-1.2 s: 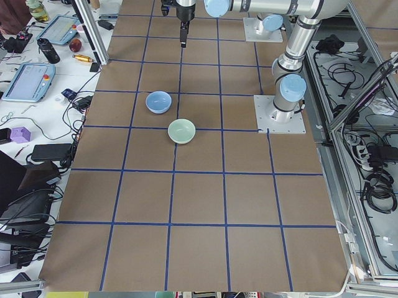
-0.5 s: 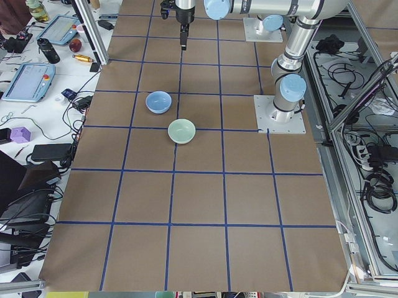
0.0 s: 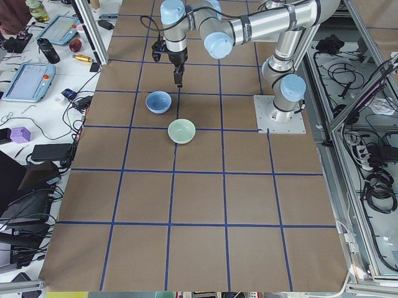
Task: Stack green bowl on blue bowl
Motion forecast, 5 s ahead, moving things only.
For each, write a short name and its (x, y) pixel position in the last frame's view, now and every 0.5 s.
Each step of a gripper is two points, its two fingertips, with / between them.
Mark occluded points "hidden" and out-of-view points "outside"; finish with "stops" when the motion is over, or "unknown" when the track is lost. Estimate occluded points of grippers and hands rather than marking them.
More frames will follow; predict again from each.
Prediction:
pale green bowl: (182, 131) (182, 131) (182, 131) (182, 131) (180, 130) (178, 128) (177, 127) (171, 115) (165, 104) (161, 96) (159, 98)
black robot gripper: (179, 88)/(179, 83) (177, 114)/(177, 108) (176, 140)/(176, 134) (178, 150)/(179, 141) (178, 149)/(178, 141) (176, 146)/(176, 138) (173, 142)/(174, 136) (168, 130)/(169, 124) (163, 117)/(164, 112) (159, 109)/(159, 104) (157, 110)/(157, 106)

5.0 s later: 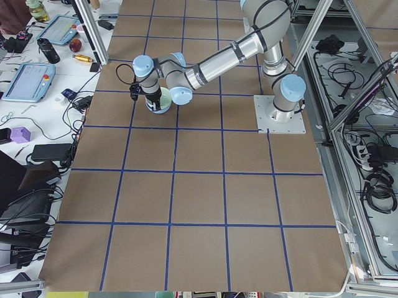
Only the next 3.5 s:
black robot gripper: (157, 110)/(157, 106) (156, 110)/(156, 106) (156, 110)/(156, 105) (157, 99)/(157, 95) (160, 80)/(160, 75) (166, 64)/(166, 59) (177, 51)/(177, 47) (187, 41)/(187, 37)

